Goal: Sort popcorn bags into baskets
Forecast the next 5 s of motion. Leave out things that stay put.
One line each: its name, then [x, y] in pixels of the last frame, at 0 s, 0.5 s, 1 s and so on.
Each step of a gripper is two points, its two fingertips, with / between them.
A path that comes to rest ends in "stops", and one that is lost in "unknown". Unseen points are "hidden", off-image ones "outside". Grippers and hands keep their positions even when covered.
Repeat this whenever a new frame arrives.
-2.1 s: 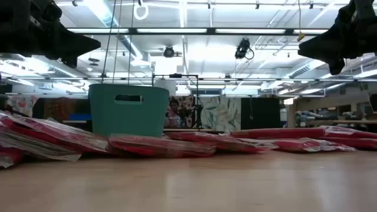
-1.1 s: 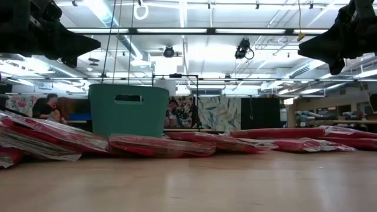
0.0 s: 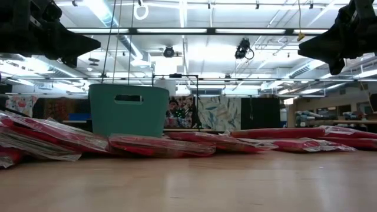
robot's left gripper: [101, 45]/[100, 45] [100, 32]/[100, 32] [99, 24]/[99, 23] [94, 11]/[93, 10] [94, 10]/[93, 9] [106, 28]/[104, 25] [108, 33]/[104, 26] [108, 35]/[104, 28] stops
robot's right gripper: [297, 48]/[296, 54] [297, 48]/[296, 54] [296, 39]/[295, 44] [299, 9]/[297, 17] [279, 24]/[278, 31] [247, 48]/[247, 52] [238, 84]/[238, 84] [283, 119]/[274, 112] [280, 134]/[271, 123] [277, 137]/[270, 126] [277, 141]/[272, 134]

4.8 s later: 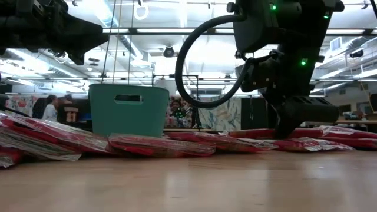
red popcorn bag: [275, 134] [272, 132] [253, 107] [235, 83] [207, 72] [159, 68] [146, 77] hidden hidden hidden hidden
robot's right gripper: [278, 142]/[271, 131] [278, 140]/[276, 138] [270, 118]/[269, 117] [243, 81]/[243, 80] [210, 72]/[209, 71] [172, 68]/[171, 67] [158, 76]/[157, 75] [150, 90]/[146, 85] [154, 76]/[150, 70] [160, 59]/[159, 55] [169, 59]/[171, 58]

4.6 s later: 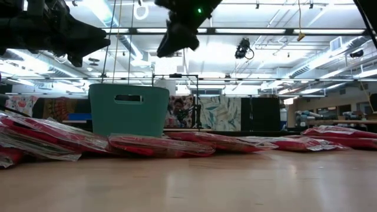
red popcorn bag: [350, 132] [350, 132] [350, 132] [350, 132] [350, 132] [350, 132] [350, 132] [343, 133] [317, 136] [309, 135] [309, 135]
red popcorn bag: [351, 143] [351, 143] [351, 143] [351, 143] [351, 143] [351, 143] [349, 143] [333, 142] [301, 141] [292, 141] [292, 141]
red popcorn bag: [293, 144] [293, 144] [293, 144] [293, 144] [293, 144] [293, 144] [293, 144] [289, 144] [276, 143] [269, 143] [269, 143]
red popcorn bag: [219, 142] [219, 142] [219, 142] [219, 142] [219, 142] [219, 142] [219, 142] [219, 142] [215, 141] [209, 140] [209, 140]
robot's left gripper: [110, 41]/[108, 34] [110, 41]/[108, 34] [109, 28]/[107, 22] [106, 13]/[104, 8] [105, 12]/[104, 7] [107, 19]/[105, 13] stops
robot's right gripper: [158, 56]/[159, 52] [175, 61]/[177, 61] [213, 71]/[216, 71] [274, 96]/[278, 92] [366, 110]/[360, 99] outside outside outside/[360, 133] [314, 141]/[301, 133] [298, 125]/[290, 115] [305, 145]/[294, 126]

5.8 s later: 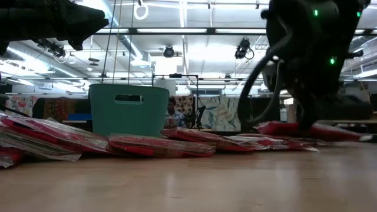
red popcorn bag: [311, 131] [260, 104] [203, 85] [165, 79] [147, 77] [140, 86] hidden hidden hidden hidden hidden
robot's right gripper: [300, 129]/[300, 129] [256, 86]/[256, 86] [198, 75]/[198, 74] [173, 72]/[173, 72] [158, 61]/[158, 60] [152, 81]/[151, 79] [157, 86]/[154, 82] [168, 76]/[166, 72] [189, 82]/[190, 79] [223, 100]/[225, 95] [272, 119]/[271, 113]

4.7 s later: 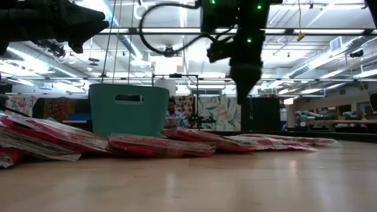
red popcorn bag: [287, 141] [287, 141] [287, 141] [288, 139] [290, 136] [257, 115] [225, 90] [193, 86] [158, 87] [148, 89] hidden
red popcorn bag: [269, 143] [269, 143] [269, 143] [274, 143] [289, 144] stops
robot's right gripper: [240, 105]/[241, 99] [275, 122]/[274, 116] [257, 129]/[264, 125] [267, 145]/[272, 138] [281, 139]/[281, 139] [255, 109]/[255, 109] [229, 86]/[229, 85] [206, 82]/[206, 82] [169, 81]/[169, 81] [161, 79]/[161, 79] [161, 81]/[156, 76]

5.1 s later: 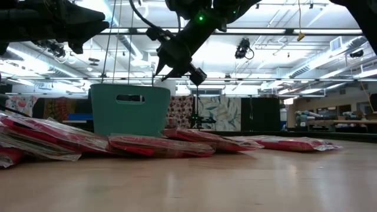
robot's right gripper: [162, 80]/[157, 74] [174, 75]/[170, 69] [183, 63]/[183, 58] [204, 73]/[205, 70] [209, 76]/[212, 75] [207, 64]/[210, 65] [208, 79]/[211, 80] [198, 77]/[202, 79] [193, 88]/[195, 91] [196, 95]/[197, 98] [188, 88]/[190, 91]

